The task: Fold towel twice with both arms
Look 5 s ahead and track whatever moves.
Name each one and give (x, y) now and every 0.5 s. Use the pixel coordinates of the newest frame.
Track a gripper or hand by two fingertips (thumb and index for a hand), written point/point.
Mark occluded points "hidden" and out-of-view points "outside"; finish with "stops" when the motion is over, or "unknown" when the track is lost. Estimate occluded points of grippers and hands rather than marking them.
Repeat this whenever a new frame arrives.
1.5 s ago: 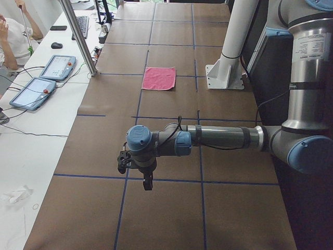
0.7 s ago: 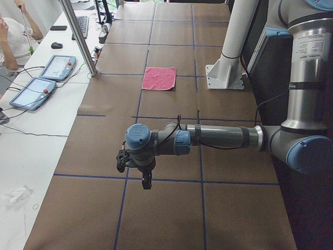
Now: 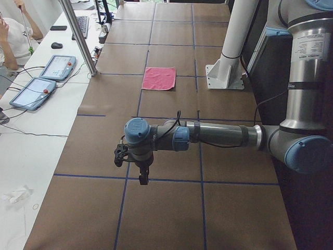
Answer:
hand on the left: (7, 25)/(3, 20) (7, 27)/(4, 22) (7, 28)/(4, 23) (6, 29)/(4, 25) (5, 30)/(3, 26) (4, 31)/(2, 27) (5, 31)/(4, 28) (15, 29)/(18, 29) (18, 31)/(22, 33) (15, 32)/(17, 32) (6, 30)/(5, 27)
hand on the right: (20, 6)/(17, 3) (20, 6)/(17, 3) (20, 6)/(17, 3) (20, 6)/(17, 3) (20, 6)/(16, 3) (20, 6)/(16, 3) (20, 6)/(16, 3) (19, 7)/(16, 4) (20, 6)/(17, 3) (19, 10)/(16, 7) (16, 18)/(14, 15)
robot's left gripper: (146, 181)/(148, 162) (137, 152)/(140, 136) (147, 109)/(147, 96) (165, 90)/(162, 80) (172, 88)/(169, 80) (171, 91)/(169, 85) (173, 90)/(171, 86) (173, 89)/(172, 88) stops
robot's right gripper: (165, 1)/outside (162, 0)/outside (155, 6)/(155, 3) (153, 16)/(155, 13) (154, 29)/(157, 25) (156, 37)/(160, 34) (157, 39)/(160, 35) (158, 40)/(161, 37) (162, 46)/(165, 42) (166, 58)/(170, 54) (170, 66)/(173, 61)

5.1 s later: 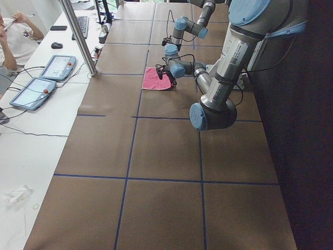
pink and grey towel: (159, 78) (159, 78) (159, 78) (159, 78) (159, 78) (158, 78) (156, 78) (155, 77) (153, 77) (151, 78) (150, 78)
hand on the left: (5, 30)/(3, 26) (6, 31)/(6, 30) (7, 33)/(8, 33) (8, 33)/(10, 35) (6, 31)/(7, 33) (8, 30)/(10, 32) (13, 31)/(16, 33) (19, 32)/(22, 33) (14, 31)/(17, 32) (9, 30)/(12, 31) (12, 33)/(15, 34)
hand on the right: (16, 19)/(14, 16) (18, 16)/(16, 13) (20, 13)/(19, 9) (22, 11)/(22, 7) (24, 12)/(23, 8) (23, 12)/(21, 8) (21, 11)/(19, 7) (19, 9)/(16, 5) (21, 11)/(19, 8) (25, 14)/(22, 11) (22, 12)/(22, 8)
robot's left gripper: (173, 87)/(173, 87) (172, 86)/(172, 86) (172, 86)/(172, 86) (172, 87)/(172, 87) (172, 87)/(172, 87) (172, 86)/(172, 86) (168, 84)/(168, 84) (162, 81)/(162, 81) (154, 83)/(154, 83) (149, 82)/(149, 82) (140, 90)/(139, 89)
robot's right gripper: (170, 66)/(173, 62) (173, 68)/(175, 65) (174, 69)/(175, 66) (174, 69)/(175, 67) (174, 68)/(174, 68) (173, 67)/(173, 67) (168, 63)/(168, 63) (163, 62)/(163, 62) (155, 63)/(155, 63) (147, 65)/(147, 65) (141, 63)/(142, 62)

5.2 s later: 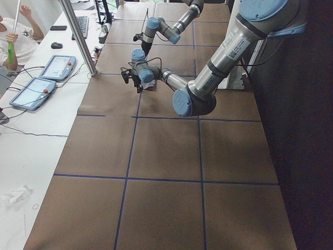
pink and grey towel: (149, 79) (149, 79) (149, 79) (149, 79) (149, 79) (149, 79) (149, 78) (148, 76) (148, 74) (148, 72) (149, 71)
hand on the left: (15, 35)/(18, 36) (15, 33)/(18, 35) (15, 32)/(18, 34) (14, 32)/(17, 34) (13, 31)/(16, 33) (12, 32)/(15, 34) (12, 33)/(15, 34) (12, 32)/(15, 34) (12, 31)/(16, 33) (12, 31)/(15, 32) (9, 30)/(12, 32)
hand on the right: (20, 11)/(21, 7) (20, 10)/(17, 6) (20, 10)/(16, 5) (20, 10)/(17, 5) (20, 10)/(17, 6) (19, 10)/(18, 5) (17, 9)/(18, 4) (17, 10)/(16, 5) (16, 11)/(14, 6) (16, 11)/(13, 7) (20, 14)/(17, 10)
robot's left gripper: (139, 93)/(136, 87) (143, 87)/(138, 78) (152, 87)/(147, 79) (160, 88)/(157, 82) (158, 89)/(154, 84) (156, 91)/(153, 86) (156, 91)/(154, 87) (155, 87)/(155, 86) (152, 75)/(152, 75) (149, 66)/(149, 66) (153, 64)/(153, 63)
robot's right gripper: (140, 63)/(143, 60) (139, 62)/(144, 58) (141, 57)/(146, 54) (140, 50)/(145, 48) (140, 48)/(145, 46) (141, 47)/(146, 44) (141, 46)/(146, 44) (141, 46)/(147, 43) (146, 38)/(151, 36) (155, 31)/(159, 28) (158, 30)/(161, 27)

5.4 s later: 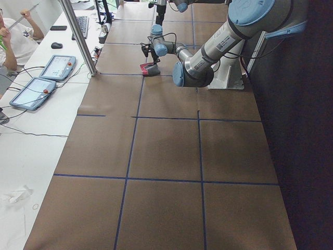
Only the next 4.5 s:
hand on the left: (7, 29)/(9, 31) (10, 31)/(14, 33) (14, 32)/(18, 34) (12, 31)/(14, 32) (6, 29)/(7, 28) (7, 30)/(8, 30) (11, 32)/(15, 34) (15, 33)/(19, 35) (15, 31)/(17, 34) (11, 29)/(13, 31)
hand on the right: (23, 16)/(21, 12) (21, 14)/(18, 11) (18, 13)/(14, 10) (19, 13)/(15, 10) (23, 15)/(20, 11) (25, 15)/(23, 11) (26, 14)/(24, 10) (25, 14)/(23, 11) (23, 14)/(21, 11) (20, 14)/(18, 10)
robot's left gripper: (155, 64)/(155, 64) (155, 63)/(152, 57) (150, 68)/(145, 59) (150, 89)/(148, 78) (144, 121)/(145, 108) (139, 160)/(142, 142) (146, 187)/(148, 168) stops
robot's right gripper: (158, 29)/(161, 27) (158, 29)/(161, 26) (158, 26)/(160, 23) (160, 15)/(160, 11) (165, 3)/outside outside (170, 0)/outside stops

